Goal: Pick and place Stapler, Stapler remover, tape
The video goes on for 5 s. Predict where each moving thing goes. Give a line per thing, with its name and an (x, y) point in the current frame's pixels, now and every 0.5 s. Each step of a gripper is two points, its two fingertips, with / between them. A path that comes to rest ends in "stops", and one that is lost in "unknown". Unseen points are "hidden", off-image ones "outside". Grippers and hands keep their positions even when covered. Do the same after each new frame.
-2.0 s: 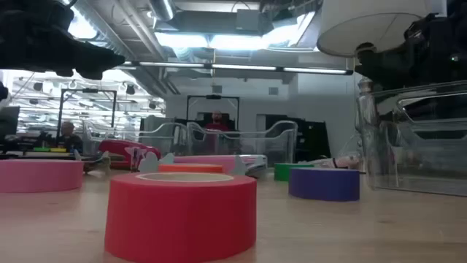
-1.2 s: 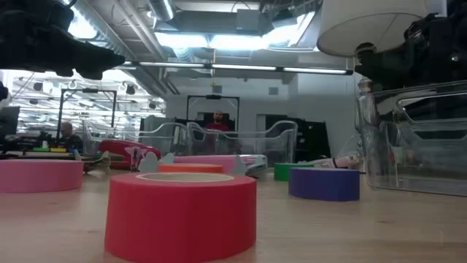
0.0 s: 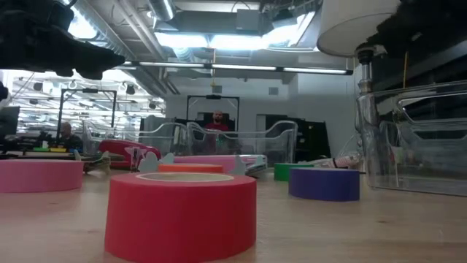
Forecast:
orange tape roll: (190, 178) (190, 178) (190, 178) (190, 178) (190, 178) (190, 178) (190, 178) (190, 178) (190, 178) (201, 172) (223, 131)
robot's right gripper: (377, 29)/(367, 42) outside outside outside outside (199, 14)/(173, 34) (223, 85)/(200, 87) (230, 131)/(206, 126) (208, 175)/(192, 164) (212, 183)/(208, 181) (224, 129)/(221, 128)

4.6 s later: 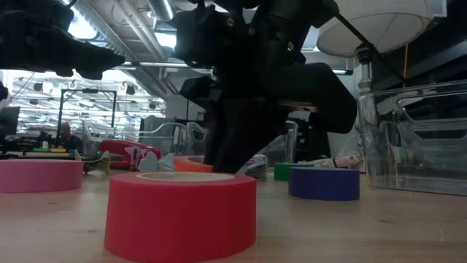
orange tape roll: (204, 170) (228, 121) (253, 72) (313, 54) (394, 95) (435, 140) (422, 155) (419, 173) stops
robot's right gripper: (214, 180)/(211, 178) (226, 119)/(223, 119) (245, 64)/(242, 65) (321, 54)/(318, 55) (399, 93)/(396, 94) (431, 140)/(431, 141) (417, 146)/(418, 145) (410, 144)/(413, 144) (381, 89)/(379, 97) (320, 79)/(316, 86) (283, 109)/(278, 111)

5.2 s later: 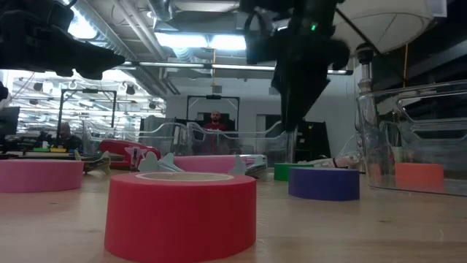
green tape roll: (294, 172) (294, 172) (307, 169) (300, 124) (326, 60) (371, 61) (409, 102) (429, 129) (422, 135) (427, 152) (429, 155)
robot's right gripper: (289, 132)/(285, 132) (288, 167)/(289, 163) (309, 179)/(309, 178) (292, 132)/(292, 132) (311, 62)/(311, 64) (396, 32)/(395, 34) (413, 97)/(412, 98) (436, 142)/(436, 142) (424, 144)/(424, 143) (420, 143)/(420, 139) (386, 114)/(390, 115)

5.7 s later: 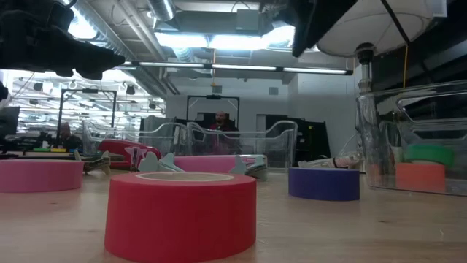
dark blue tape roll: (324, 184) (324, 184) (324, 184) (324, 184) (324, 184) (315, 170) (290, 96) (320, 46) (384, 72) (420, 121) (424, 152)
robot's right gripper: (308, 48)/(296, 56) (317, 47)/(288, 56) (326, 100)/(293, 103) (346, 139)/(307, 137) (359, 185)/(319, 178) (342, 178)/(334, 177) (312, 102)/(305, 102) (334, 51)/(330, 52) (394, 76)/(391, 77) (430, 128)/(427, 129) (438, 146)/(430, 148)

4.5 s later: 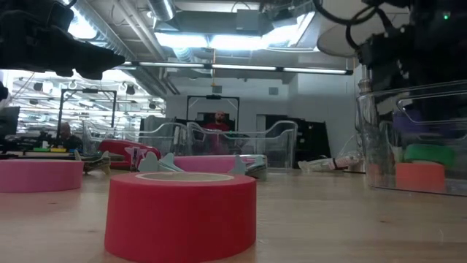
dark blue tape roll: (420, 121) (424, 152) (427, 177) stops
light blue staple remover: (247, 168) (247, 168) (247, 168) (247, 168) (247, 168) (247, 168) (247, 168) (247, 168) (241, 168) (230, 153) (219, 133)
robot's right gripper: (430, 128)/(427, 129) (438, 146)/(430, 148) (454, 116)/(432, 126) (428, 73)/(407, 89) (314, 98)/(304, 101) (265, 129)/(268, 134) (256, 151)/(261, 153) (257, 158)/(261, 160) (249, 163)/(250, 163) (238, 158)/(238, 158) (224, 125)/(224, 125)

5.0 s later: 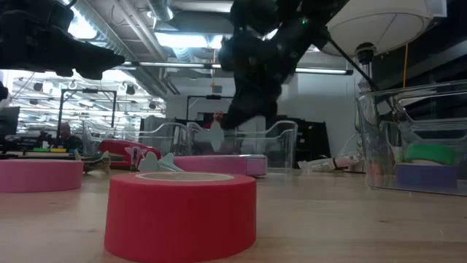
light blue staple remover: (219, 135) (221, 117) (222, 124) (222, 131) (228, 142) (236, 152) (240, 157) stops
robot's right gripper: (225, 129)/(225, 129) (220, 106)/(220, 106) (227, 105)/(227, 105) (230, 123)/(230, 123) (233, 130)/(233, 130) (228, 124)/(232, 124) (226, 123)/(230, 123) (217, 110)/(221, 110) (201, 98)/(204, 99) (187, 76)/(187, 79) (166, 119)/(171, 121)

